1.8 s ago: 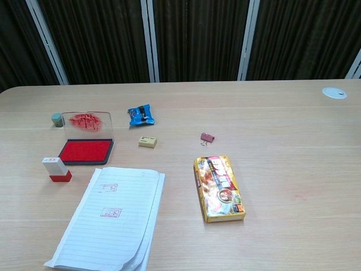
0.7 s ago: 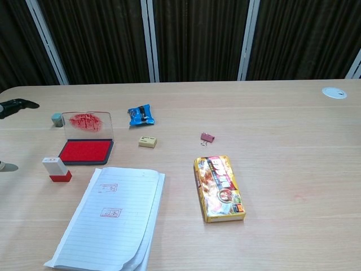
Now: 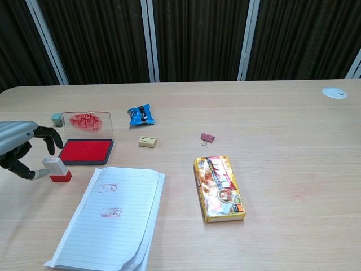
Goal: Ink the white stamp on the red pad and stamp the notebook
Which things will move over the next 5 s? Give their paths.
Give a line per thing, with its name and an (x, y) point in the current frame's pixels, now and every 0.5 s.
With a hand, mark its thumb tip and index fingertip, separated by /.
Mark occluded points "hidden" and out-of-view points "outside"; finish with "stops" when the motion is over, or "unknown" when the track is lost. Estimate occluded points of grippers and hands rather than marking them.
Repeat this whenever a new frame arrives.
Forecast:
white stamp with red base: (58, 170) (58, 170) (58, 170) (56, 171) (62, 144) (70, 133) (74, 137) (76, 141) (75, 143) (76, 137) (93, 145)
five-fingered robot hand: (49, 172)/(52, 154) (50, 168)/(48, 160) (52, 167)/(49, 160) (52, 168)/(48, 161) (58, 141)/(53, 134) (68, 130)/(63, 123) (73, 134)/(67, 127) (74, 138)/(68, 132) (74, 141)/(68, 134) (75, 135)/(69, 128) (89, 142)/(86, 133)

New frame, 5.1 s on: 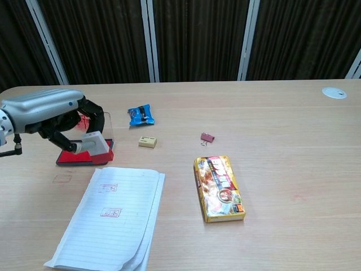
white stamp with red base: (98, 148) (118, 180) (125, 188) (125, 192) (124, 196) (123, 197) (119, 172) (91, 155) (59, 176) (60, 180) (62, 182)
five-fingered robot hand: (93, 145)/(90, 134) (115, 178)/(112, 167) (123, 187)/(119, 175) (123, 191)/(120, 180) (123, 197)/(120, 184) (122, 199)/(119, 187) (117, 174)/(114, 161) (87, 155)/(85, 142) (56, 176)/(55, 164) (55, 179)/(56, 167) (54, 180)/(58, 169)

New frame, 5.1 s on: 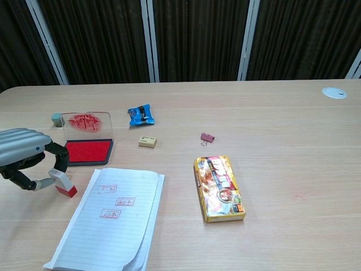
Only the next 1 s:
five-fingered robot hand: (54, 181)/(58, 170) (49, 187)/(66, 166) (3, 139)/(33, 76)

